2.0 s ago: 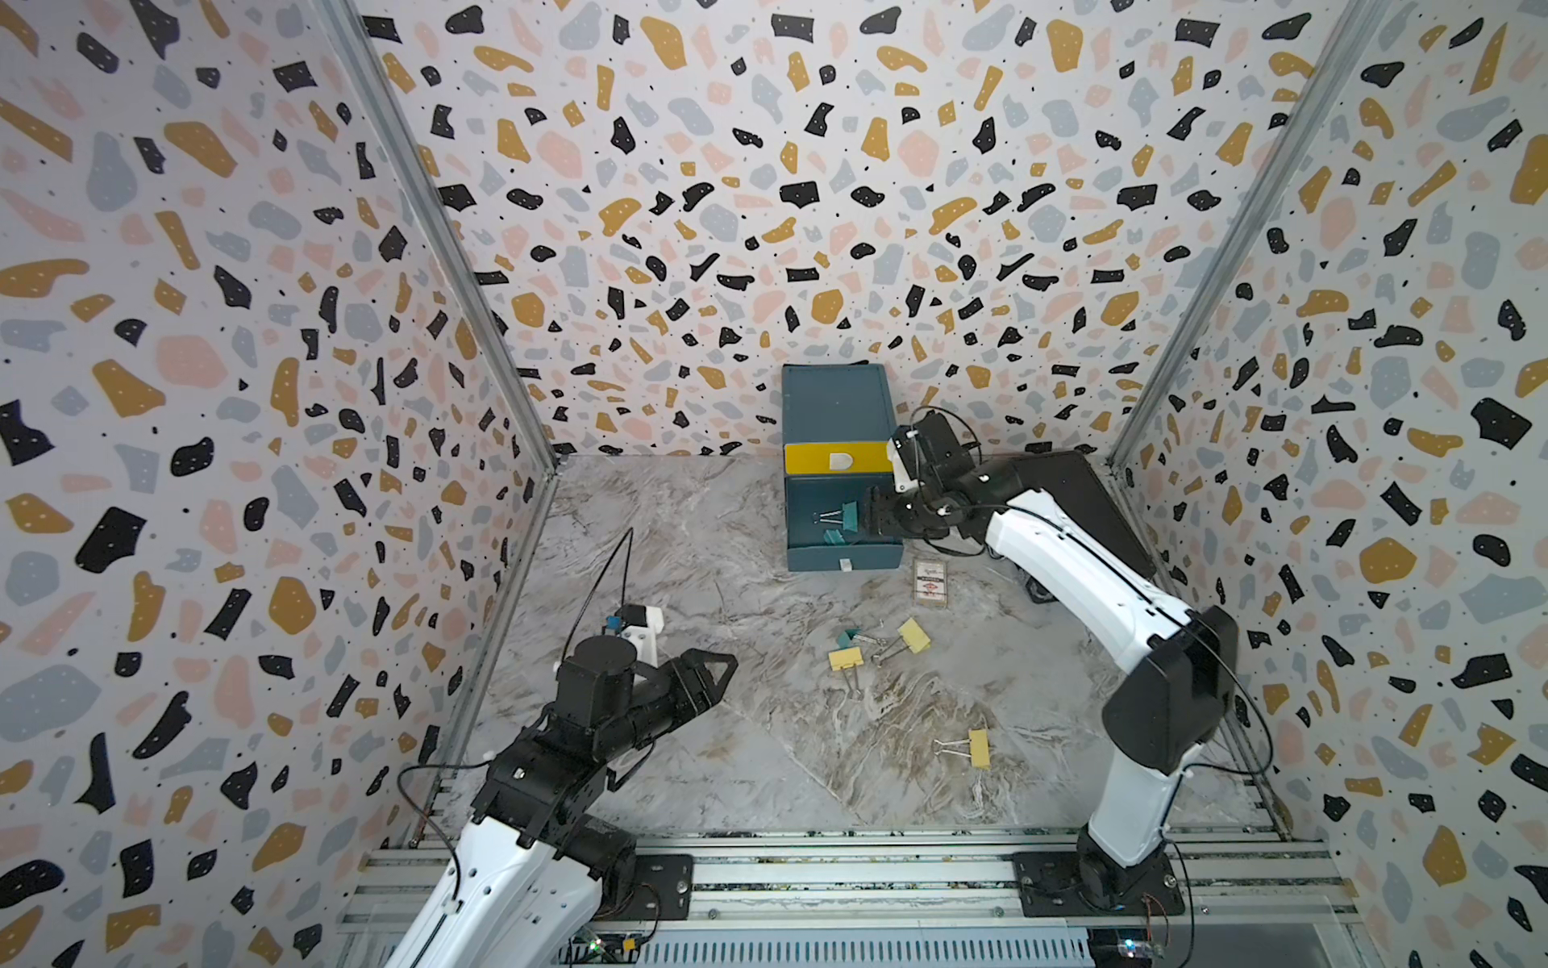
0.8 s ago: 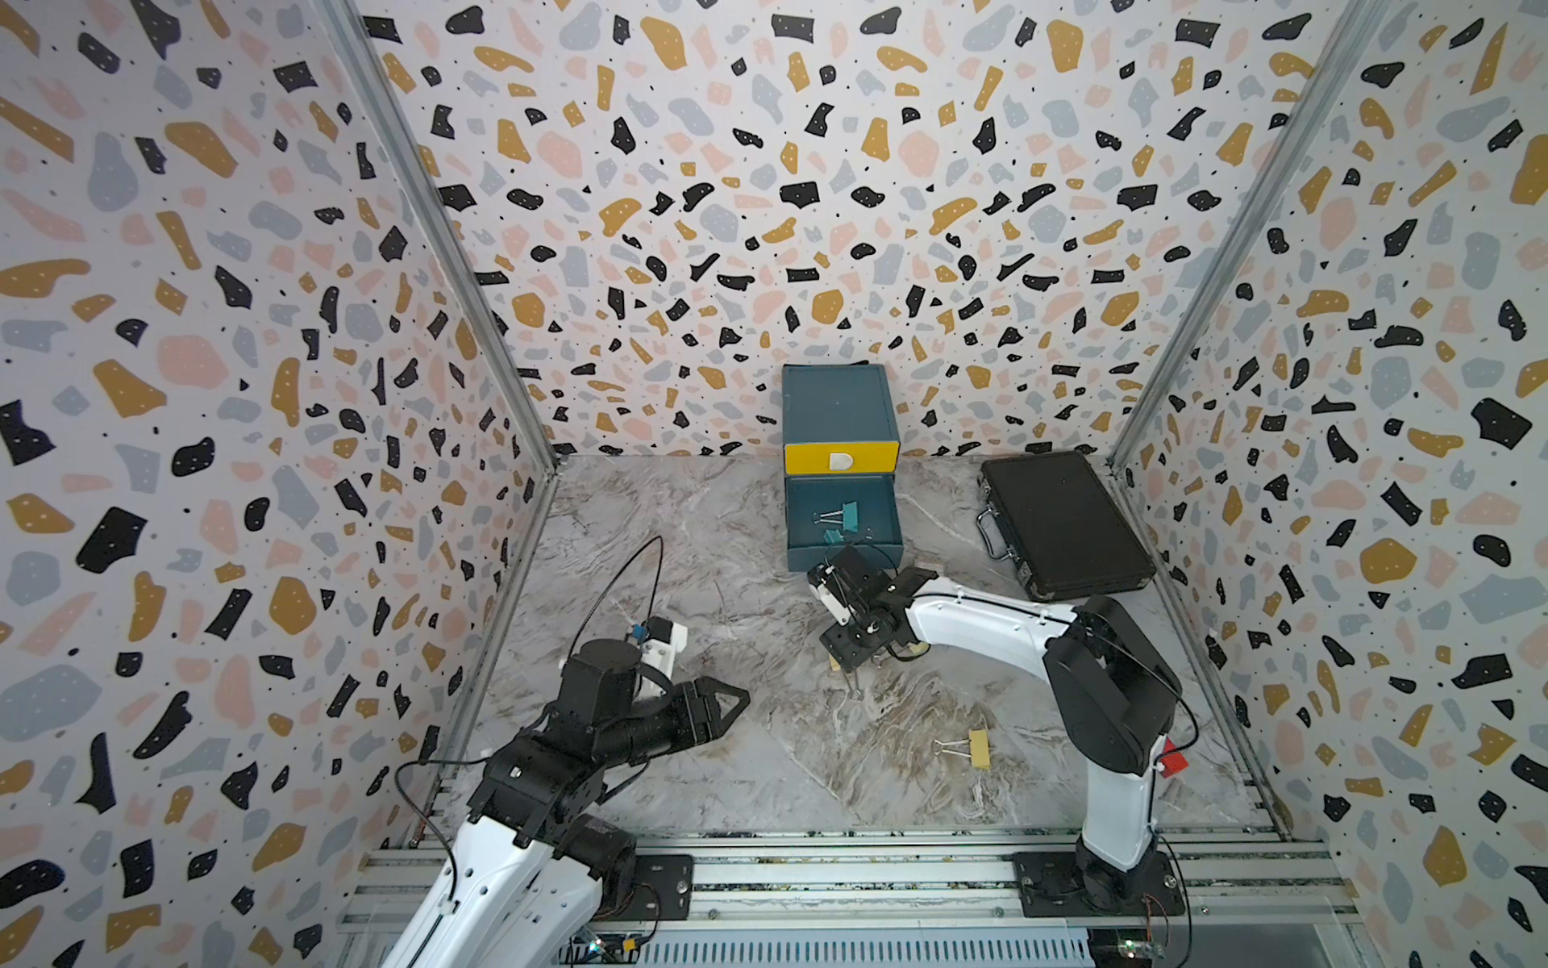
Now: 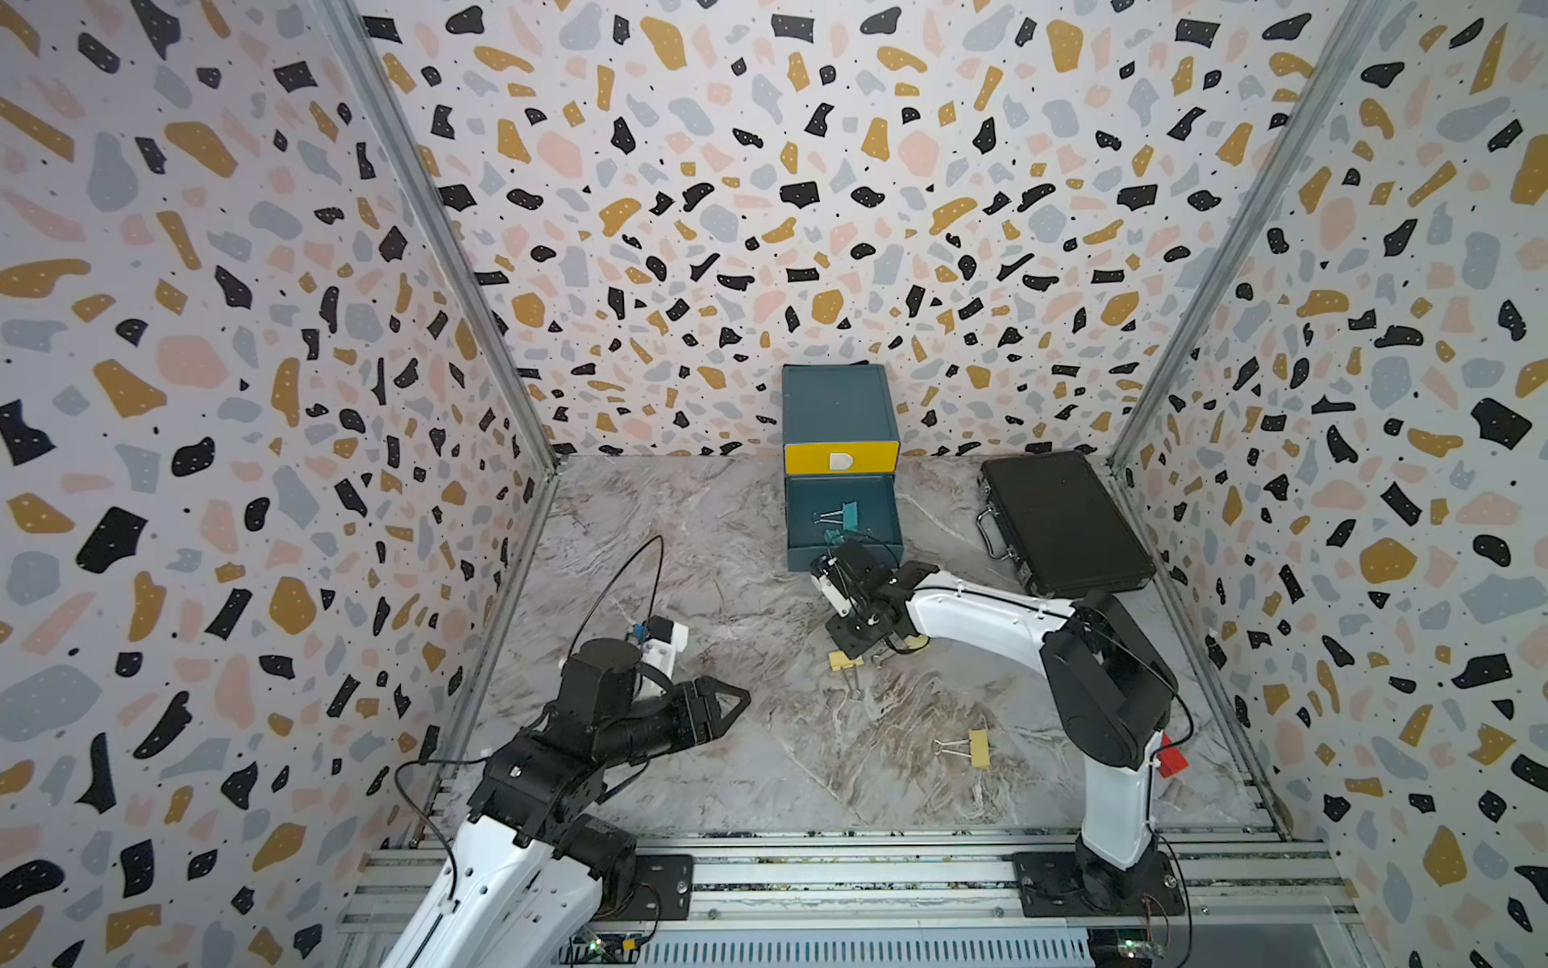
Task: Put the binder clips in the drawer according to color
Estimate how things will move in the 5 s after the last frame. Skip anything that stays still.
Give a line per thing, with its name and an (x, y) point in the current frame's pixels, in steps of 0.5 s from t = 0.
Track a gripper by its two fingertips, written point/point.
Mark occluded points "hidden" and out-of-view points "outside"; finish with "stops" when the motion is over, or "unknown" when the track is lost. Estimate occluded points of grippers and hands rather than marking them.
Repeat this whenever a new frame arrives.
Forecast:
teal drawer: (842, 525) (842, 525) (842, 525) (842, 525) (842, 525) (842, 525) (839, 522) (837, 507) (838, 495) stops
robot's left gripper: (721, 708)/(749, 697) (721, 700)/(748, 689) (701, 647)/(729, 634) (698, 636)/(726, 623) (712, 658)/(741, 647) (714, 686)/(744, 678) (715, 688)/(744, 680) (715, 691)/(744, 683) (716, 692)/(745, 683) (726, 676)/(755, 666) (726, 674)/(754, 663)
robot's right gripper: (842, 637)/(854, 627) (847, 583)/(861, 576) (837, 480)/(851, 476) (830, 505)/(862, 497) (865, 536)/(888, 538) (846, 573)/(864, 586) (845, 562)/(849, 567) (837, 533)/(837, 534) (844, 508)/(844, 509) (844, 488)/(845, 491) (849, 485)/(855, 504)

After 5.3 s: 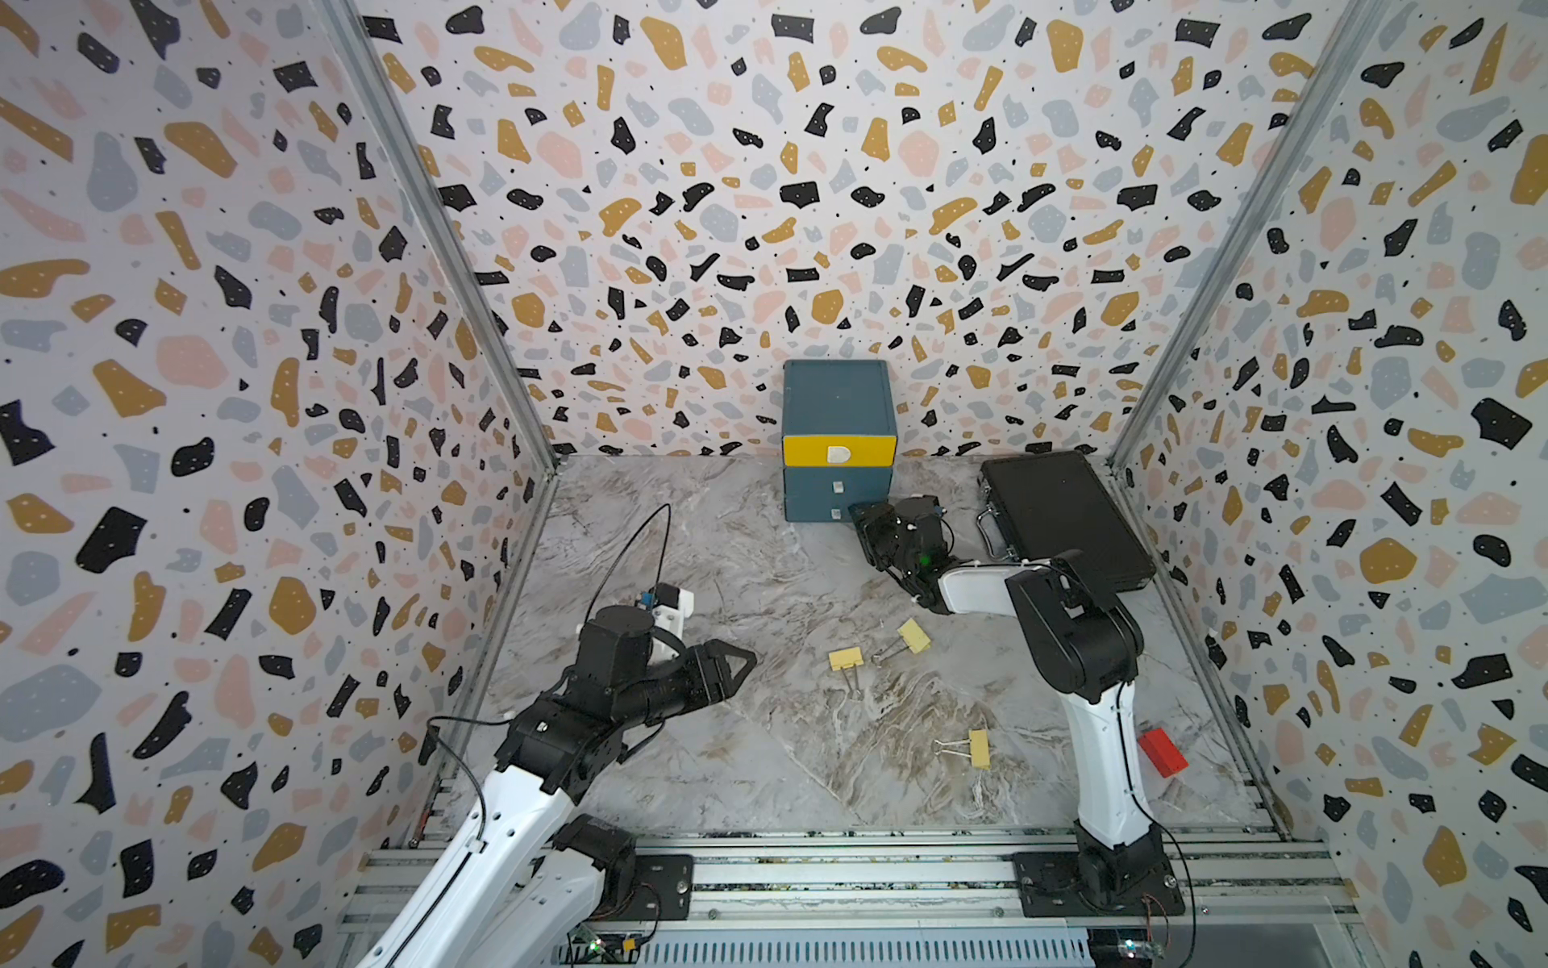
teal drawer: (837, 511) (837, 511) (838, 511) (840, 520) (839, 544) stops
robot's right gripper: (849, 506)/(856, 527) (831, 508)/(838, 528) (834, 510)/(836, 517) (840, 529)/(840, 529) (839, 583)/(840, 583) (841, 589)/(843, 591) (846, 568)/(862, 590) (890, 593)/(924, 606) (900, 615)/(944, 638) (899, 625)/(936, 655) (909, 628)/(931, 646)

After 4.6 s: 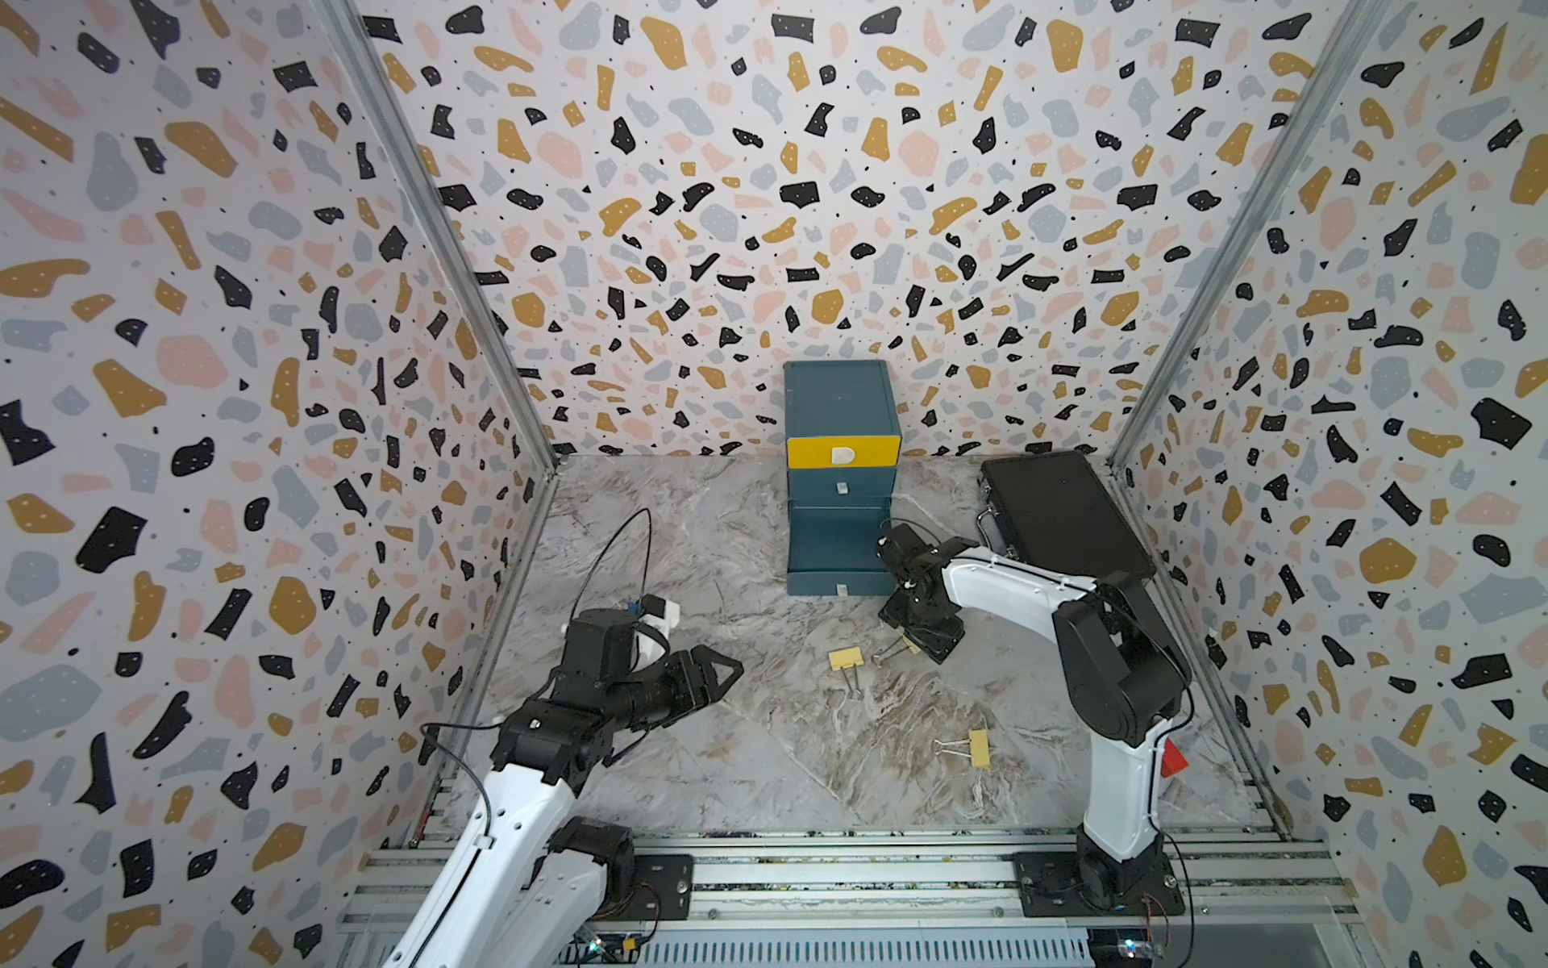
yellow binder clip: (912, 636) (912, 636) hidden (850, 543) stops
robot's left gripper: (711, 685)/(741, 669) (713, 691)/(743, 674) (757, 691)/(792, 684) (777, 678)/(812, 677) (838, 675)/(874, 698) (946, 708)/(965, 762) (985, 723)/(992, 781) (990, 738)/(993, 761) (926, 597)/(941, 620) (821, 507)/(844, 513) (817, 517)/(841, 521)
robot's right gripper: (899, 625)/(934, 653) (911, 622)/(935, 641) (866, 503)/(894, 512) (840, 519)/(867, 524) (906, 491)/(946, 500) (1035, 520)/(1081, 545) (1038, 529)/(1081, 555) (1037, 532)/(1077, 557) (1028, 554)/(1064, 577) (941, 615)/(974, 626) (888, 649)/(926, 651)

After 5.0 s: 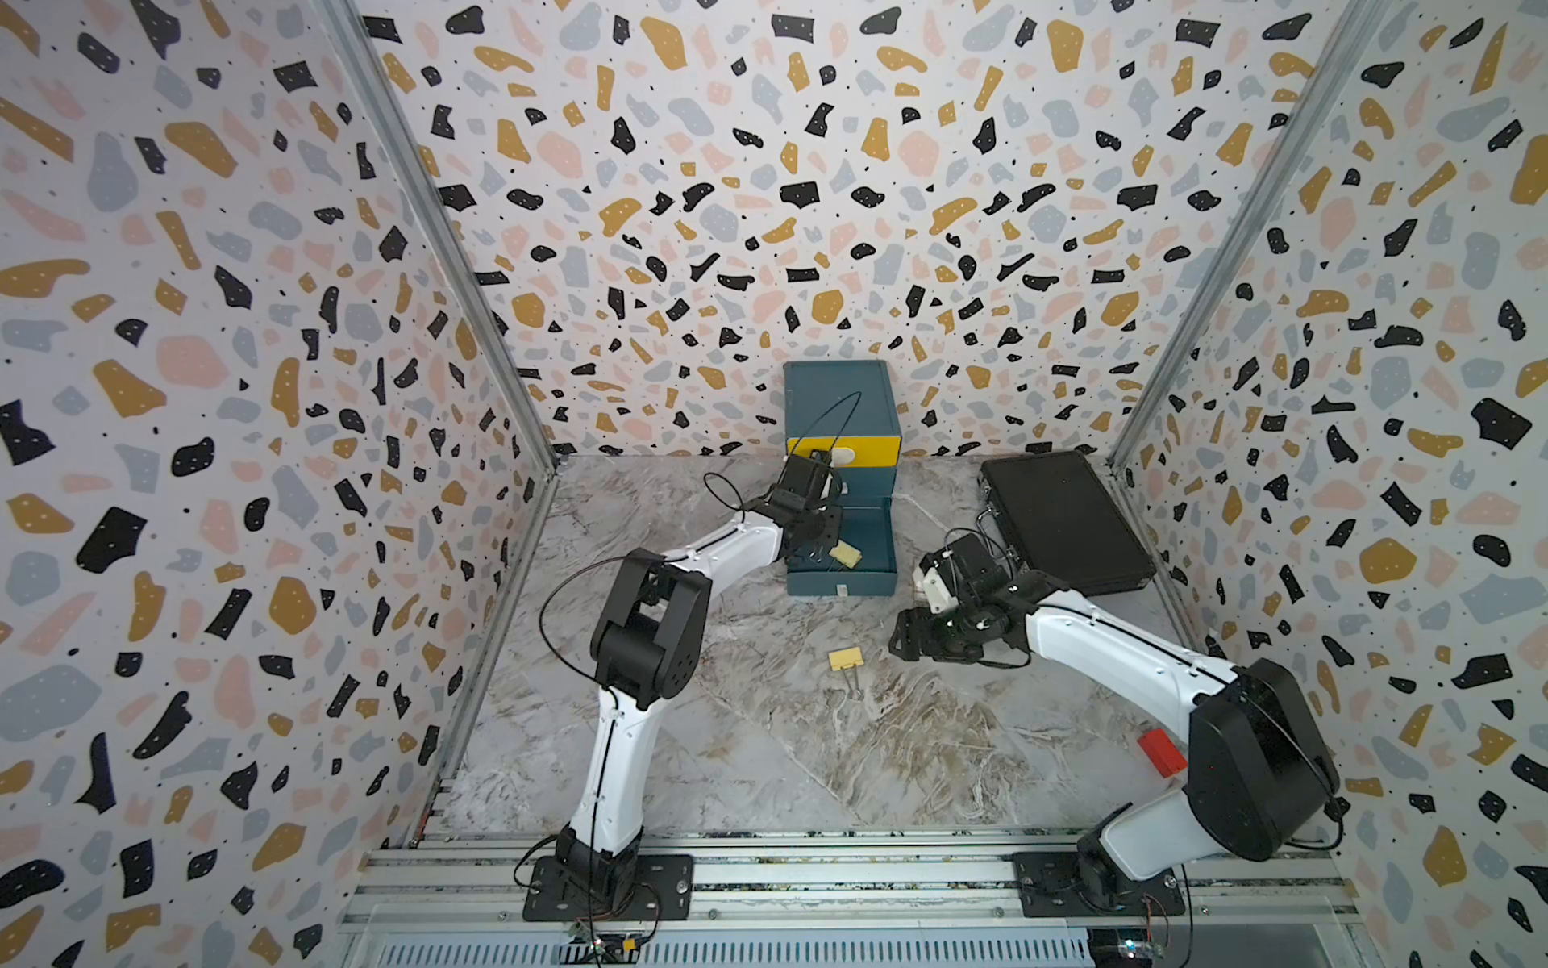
teal drawer: (839, 549) (839, 549) (839, 549) (839, 549) (839, 549) (839, 549) (839, 549) (839, 549) (840, 545) (842, 528) (842, 516)
yellow binder clip: (844, 552) (847, 554) (847, 554) (847, 554) (847, 554) (847, 554) (847, 554) (847, 554) (847, 547) (849, 518) hidden
yellow binder clip: (844, 661) (844, 661) hidden hidden (851, 552) hidden hidden (832, 540) (832, 534) (832, 511) hidden
robot's left gripper: (817, 517)/(841, 521) (794, 511)/(839, 514) (711, 541)/(761, 535) (684, 629)/(732, 630) (684, 681)/(726, 679) stops
robot's right gripper: (888, 649)/(926, 651) (843, 663)/(887, 648) (827, 675)/(867, 657) (835, 667)/(862, 656) (832, 612)/(860, 604) (843, 510)/(870, 509) (842, 536)/(878, 538) (852, 599)/(862, 601) (840, 592)/(846, 595) (852, 544)/(858, 549) (847, 520)/(855, 532)

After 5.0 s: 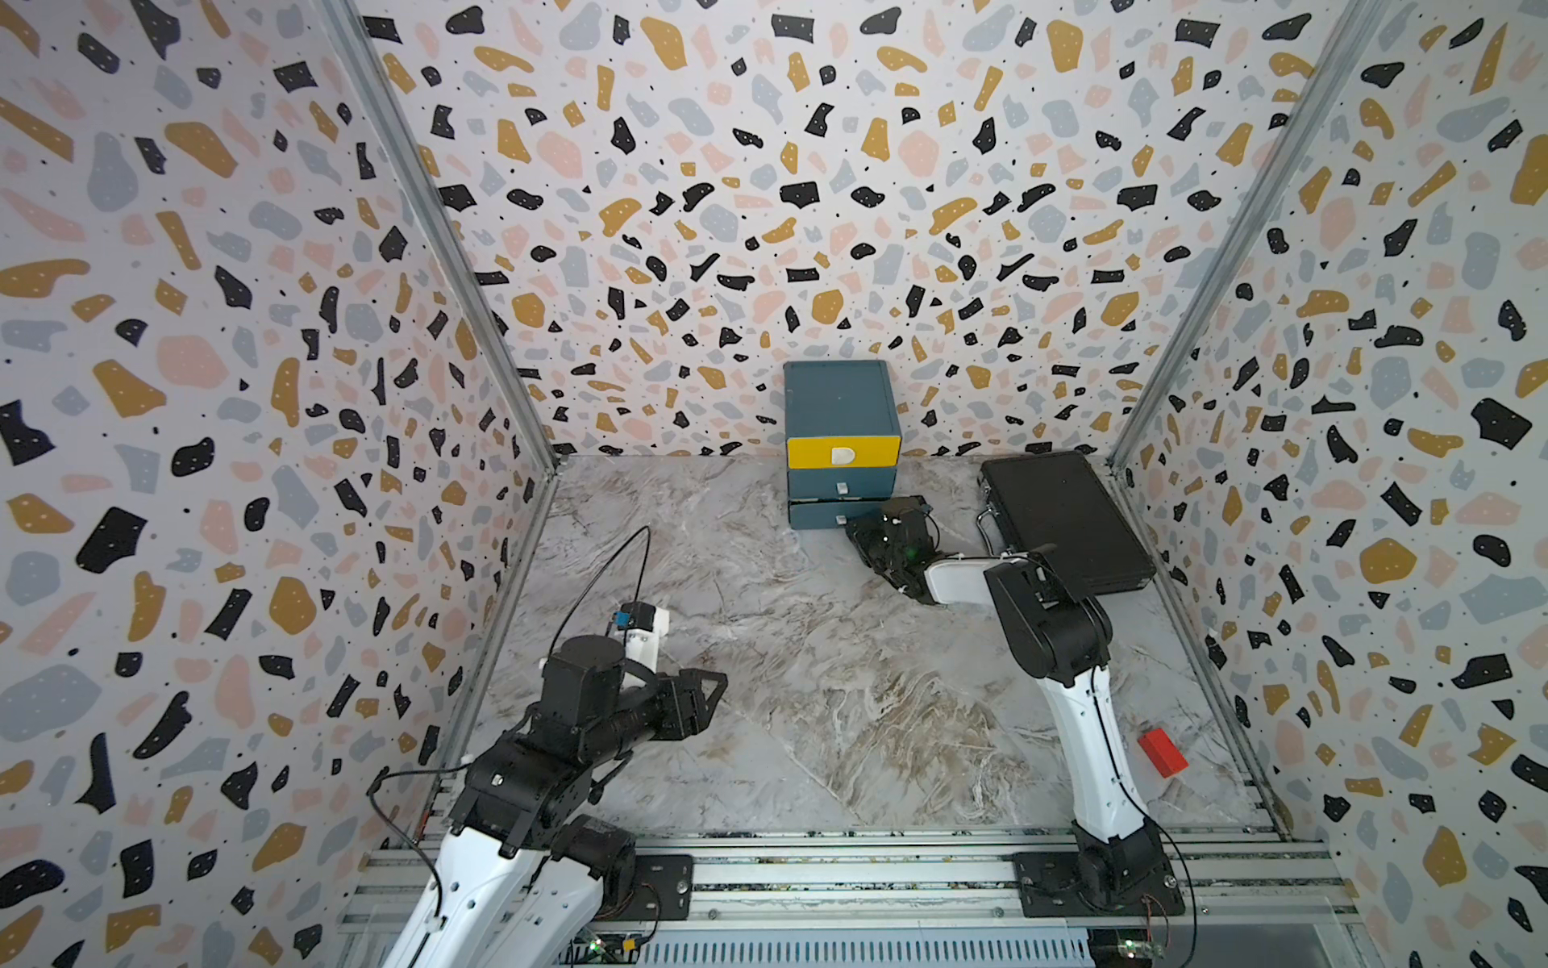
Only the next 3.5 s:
robot's left gripper: (689, 683)/(726, 680) (691, 676)/(729, 671) (622, 617)/(689, 598) (605, 628)/(671, 628) (603, 606)/(665, 609) (593, 599)/(657, 597) (602, 610)/(665, 604) (599, 612)/(661, 604)
robot's right gripper: (847, 519)/(855, 532) (848, 511)/(856, 530) (940, 484)/(987, 511) (1042, 592)/(1111, 604) (1028, 605)/(1093, 608) stops

